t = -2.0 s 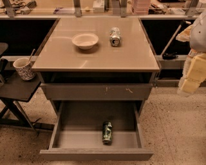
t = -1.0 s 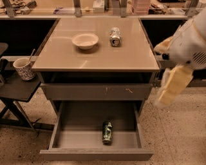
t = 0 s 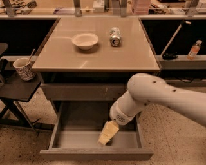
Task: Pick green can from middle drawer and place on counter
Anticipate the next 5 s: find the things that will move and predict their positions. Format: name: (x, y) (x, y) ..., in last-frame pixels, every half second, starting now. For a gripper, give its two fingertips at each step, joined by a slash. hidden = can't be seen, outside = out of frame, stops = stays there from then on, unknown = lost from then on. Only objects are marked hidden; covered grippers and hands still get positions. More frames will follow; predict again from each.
robot gripper with yellow fingers: (101, 144)/(111, 110) (98, 142)/(108, 112) (100, 141)/(115, 117) (106, 142)/(124, 125) (105, 139)/(124, 125) (100, 133)/(119, 121) (95, 127)/(114, 117) (92, 128)/(111, 118) (90, 129)/(109, 119) (89, 130)/(108, 121) (89, 131)/(107, 122)

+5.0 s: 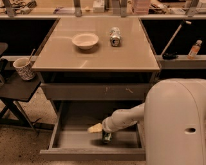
green can: (107, 133) (107, 133) (104, 134) (102, 135) (104, 134) (105, 130) (106, 123) (110, 122) (111, 118) (126, 98) (151, 75)
robot gripper with yellow fingers: (89, 131)/(107, 122) (87, 131)/(106, 122) (90, 131)/(104, 124) (94, 130)/(103, 126) (96, 129)/(104, 127) (98, 126)/(105, 125) (98, 120)/(104, 119) (101, 118)/(108, 118) (103, 114)/(109, 114) (118, 92)/(124, 94) (143, 66)/(147, 70)

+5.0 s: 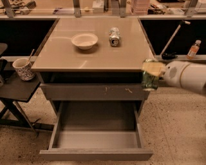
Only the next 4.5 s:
green can: (151, 75) (158, 63) (159, 56) (156, 34) (141, 22) (132, 15) (132, 15) (130, 22) (125, 42) (122, 56)
robot gripper with yellow fingers: (143, 66)/(147, 70) (150, 53)/(154, 58) (153, 47)/(156, 51) (150, 25)/(154, 30) (136, 12)/(140, 18) (127, 5)/(131, 11) (127, 5)/(131, 11) (125, 5)/(132, 12) (122, 3)/(137, 13) (119, 1)/(140, 15)

